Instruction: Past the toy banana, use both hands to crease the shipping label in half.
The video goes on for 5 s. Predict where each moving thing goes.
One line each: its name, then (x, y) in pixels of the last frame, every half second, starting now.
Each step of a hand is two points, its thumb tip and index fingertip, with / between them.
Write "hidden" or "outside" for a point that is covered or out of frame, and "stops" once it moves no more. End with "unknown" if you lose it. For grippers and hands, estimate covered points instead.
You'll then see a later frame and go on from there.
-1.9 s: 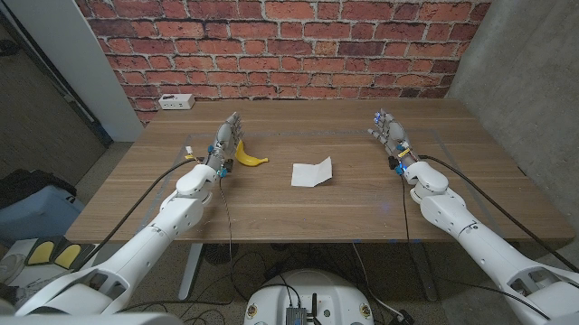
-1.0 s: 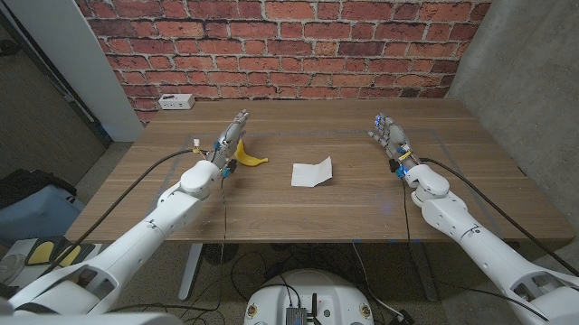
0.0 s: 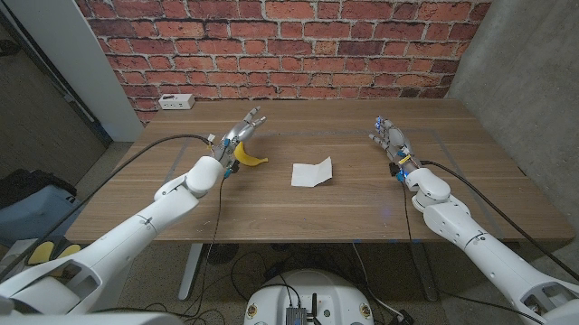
left robot hand: (265, 118)/(260, 107) (274, 121)/(268, 107) (280, 126)/(275, 111) (286, 132)/(281, 116) (290, 139)/(287, 121) (293, 146)/(290, 129) (295, 153)/(292, 136) (297, 159)/(295, 144) (297, 165)/(296, 150) (297, 169)/(296, 156) (297, 172)/(296, 162)
right robot hand: (380, 116)/(376, 121) (379, 118)/(376, 122) (376, 120)/(374, 124) (372, 122)/(372, 126) (370, 123)/(370, 127) (367, 125)/(365, 129) (365, 128)/(362, 131) (364, 130)/(360, 135) (359, 132)/(356, 137) (355, 135)/(351, 139) (350, 137)/(347, 142)

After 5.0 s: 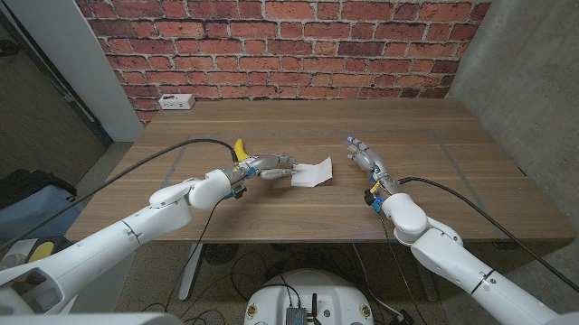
left robot hand: (297, 172)/(296, 162) (298, 175)/(299, 164) (300, 178)/(302, 167) (301, 181)/(304, 171) stops
right robot hand: (350, 137)/(347, 142) (348, 138)/(345, 143) (346, 139)/(343, 145) (343, 141)/(340, 145) (338, 143)/(336, 147) (332, 144)/(330, 148) (326, 143)/(323, 148) (321, 145)/(318, 151) (321, 149)/(317, 155) (319, 152)/(313, 157) (314, 152)/(308, 158)

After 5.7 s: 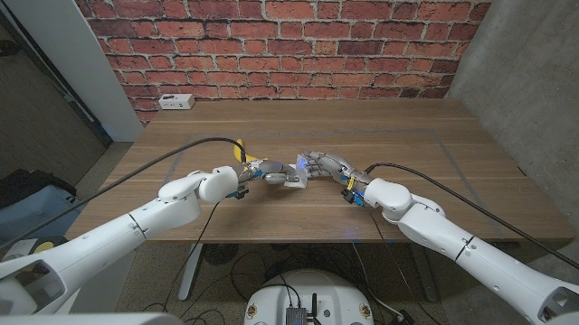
left robot hand: (299, 180)/(297, 174) (296, 176)/(292, 172) (294, 173)/(291, 171) (294, 179)/(289, 173) (291, 186)/(286, 175) (288, 188)/(284, 175) (292, 189)/(283, 178) (295, 187)/(285, 178) (297, 185)/(288, 177) stops
right robot hand: (307, 153)/(301, 159) (301, 154)/(295, 160) (298, 153)/(290, 160) (297, 153)/(289, 159) (298, 152)/(290, 158) (302, 150)/(294, 159) (303, 149)/(297, 157) (304, 148)/(300, 161) (296, 151)/(294, 162) (297, 153)/(290, 163) (291, 154)/(288, 167)

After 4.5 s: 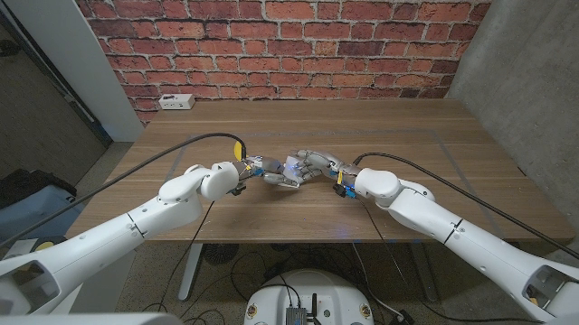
white shipping label: (290, 172) (289, 174) (288, 175) (286, 177) stops
left robot hand: (299, 185)/(289, 176) (299, 185)/(289, 176) (297, 184)/(285, 174) (290, 187)/(280, 178) (283, 181)/(272, 175) (283, 177)/(272, 172) (285, 176)/(275, 173) (283, 171)/(275, 168) (284, 168)/(273, 166) (286, 170)/(274, 168) (289, 173)/(276, 172)
right robot hand: (297, 153)/(290, 163) (291, 154)/(288, 167) (286, 156)/(286, 169) (284, 158)/(285, 170) (282, 157)/(286, 172) stops

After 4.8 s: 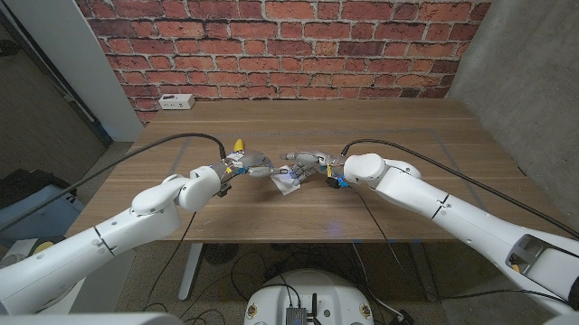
white shipping label: (286, 181) (287, 181) (288, 181) (289, 178) (291, 176) (295, 175) (297, 175) stops
left robot hand: (288, 172)/(275, 171) (291, 175)/(279, 173) (295, 179)/(280, 175) (295, 177)/(281, 175) (297, 176)/(284, 173) (301, 177)/(287, 173) (303, 177)/(290, 174) stops
right robot hand: (281, 156)/(288, 173) (282, 157)/(289, 173) (282, 156)/(290, 172) (284, 153)/(292, 168) (290, 145)/(293, 154) (291, 139)/(290, 145) (291, 138)/(287, 146) (291, 137)/(285, 148) (292, 143)/(288, 153) stops

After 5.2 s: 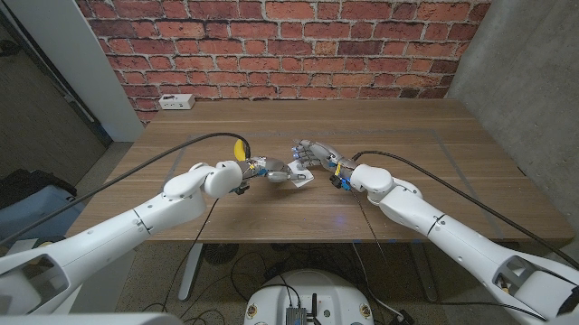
left robot hand: (305, 177)/(292, 173) (306, 176)/(293, 172) (307, 175)/(294, 172) (307, 175)/(294, 172) (307, 176)/(295, 172) (308, 176)/(295, 172) (308, 177)/(295, 173) (308, 178)/(296, 173) (308, 178)/(296, 173) (307, 175)/(297, 170) (307, 166)/(300, 153)
right robot hand: (295, 141)/(292, 150) (304, 144)/(299, 155) (312, 147)/(306, 160) (309, 147)/(305, 162) (305, 146)/(303, 164) (301, 145)/(302, 166) (300, 148)/(302, 170) (299, 151)/(303, 173) (301, 151)/(305, 173) (307, 148)/(308, 166) (314, 136)/(308, 150)

